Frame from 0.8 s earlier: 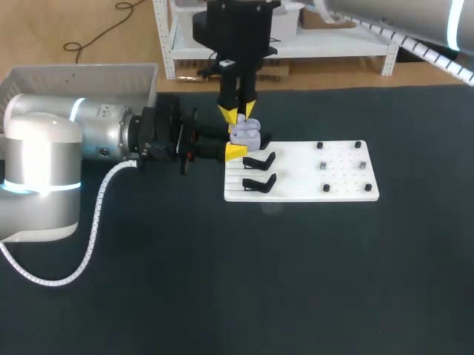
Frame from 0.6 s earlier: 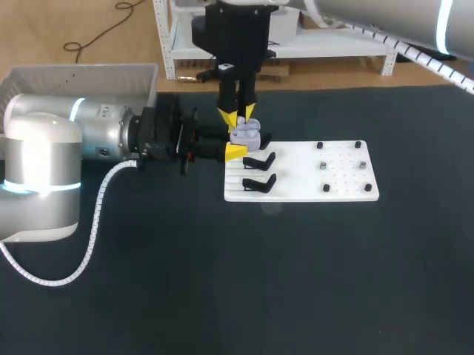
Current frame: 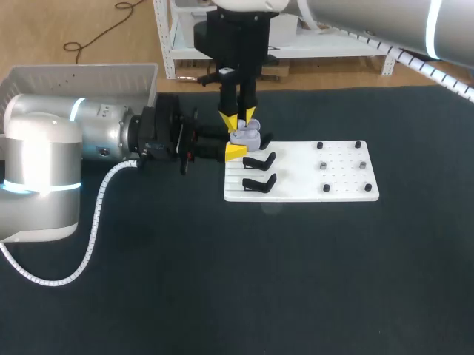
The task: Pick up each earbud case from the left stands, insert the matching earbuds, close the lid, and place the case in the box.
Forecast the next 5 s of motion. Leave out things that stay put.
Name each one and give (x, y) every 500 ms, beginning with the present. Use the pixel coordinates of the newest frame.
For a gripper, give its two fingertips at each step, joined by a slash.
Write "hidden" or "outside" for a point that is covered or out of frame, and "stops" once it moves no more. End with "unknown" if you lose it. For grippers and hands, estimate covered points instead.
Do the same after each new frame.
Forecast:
robot's right gripper: (235, 128)/(242, 125) (235, 129)/(242, 126) (234, 130)/(241, 127) (234, 129)/(241, 126) (234, 132)/(241, 128) (231, 134)/(241, 129) (217, 116)/(255, 104) (248, 95)/(295, 96) (253, 116)/(299, 117) (248, 125)/(295, 126) (247, 104)/(295, 101)

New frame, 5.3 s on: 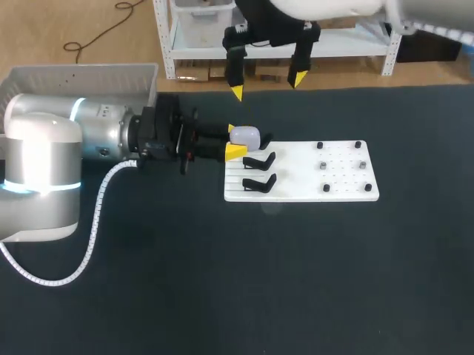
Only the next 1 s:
lavender earbud case: (245, 139) (227, 119) (169, 95)
robot's left gripper: (247, 138)/(246, 148) (229, 121)/(229, 129) (170, 96)/(172, 104)
robot's right gripper: (242, 97)/(292, 85) (255, 104)/(305, 96) (259, 109)/(309, 100)

